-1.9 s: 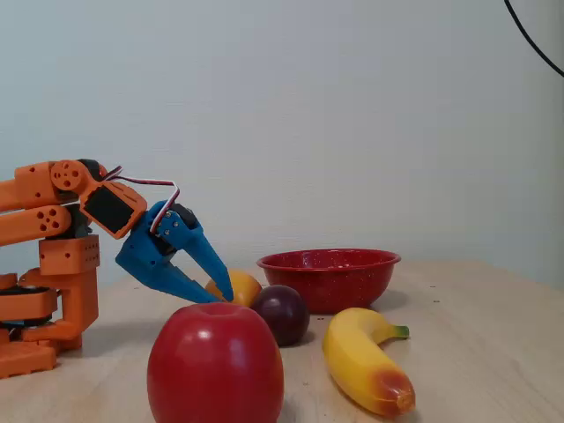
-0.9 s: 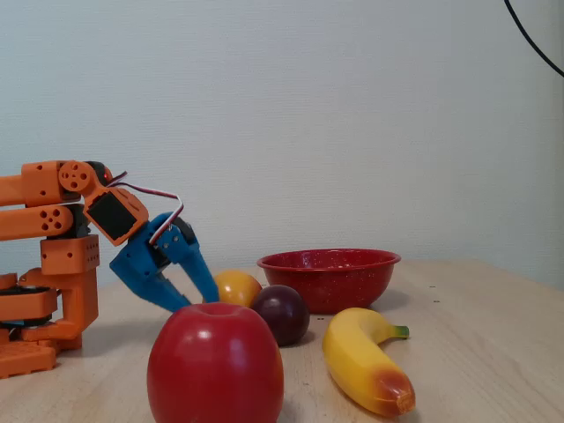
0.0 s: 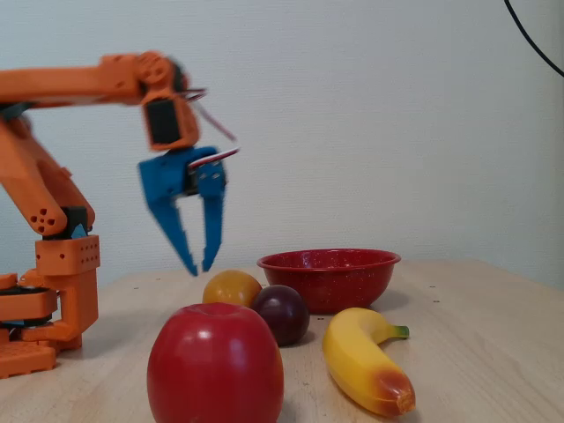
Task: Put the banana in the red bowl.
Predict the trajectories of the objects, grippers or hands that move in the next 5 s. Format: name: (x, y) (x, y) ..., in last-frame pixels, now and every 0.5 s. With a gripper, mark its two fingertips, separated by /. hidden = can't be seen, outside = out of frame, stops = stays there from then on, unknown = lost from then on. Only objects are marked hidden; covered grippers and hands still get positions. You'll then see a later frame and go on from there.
yellow banana: (364, 360) (364, 360) (364, 360) (364, 360) (364, 360) (364, 360) (364, 360) (364, 360) (364, 360) (363, 361) (359, 322)
blue robot gripper: (196, 276)/(206, 271) (256, 251)/(298, 246) (249, 295)/(389, 244) (277, 339)/(430, 259) (285, 365)/(443, 293) (288, 361)/(443, 289) (291, 366)/(431, 313) (293, 371)/(419, 337) (296, 376)/(407, 361) (306, 372)/(384, 356) (311, 336)/(372, 317)

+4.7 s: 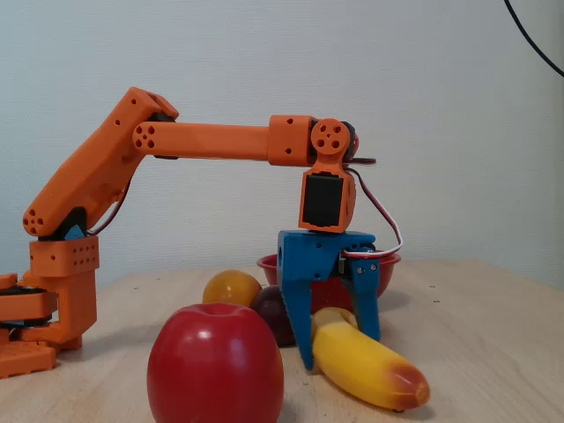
yellow banana: (362, 361) (358, 296) (353, 231) (348, 167) (344, 205) (340, 243) (338, 259) stops
blue robot gripper: (309, 370)/(375, 354) (312, 313)/(371, 292) (314, 256)/(367, 229) (316, 198)/(363, 167) (313, 228)/(358, 200) (310, 257)/(352, 233) (294, 263)/(328, 243) (271, 254)/(292, 239) (248, 245)/(257, 235) (239, 260)/(245, 252) (234, 281)/(239, 274)

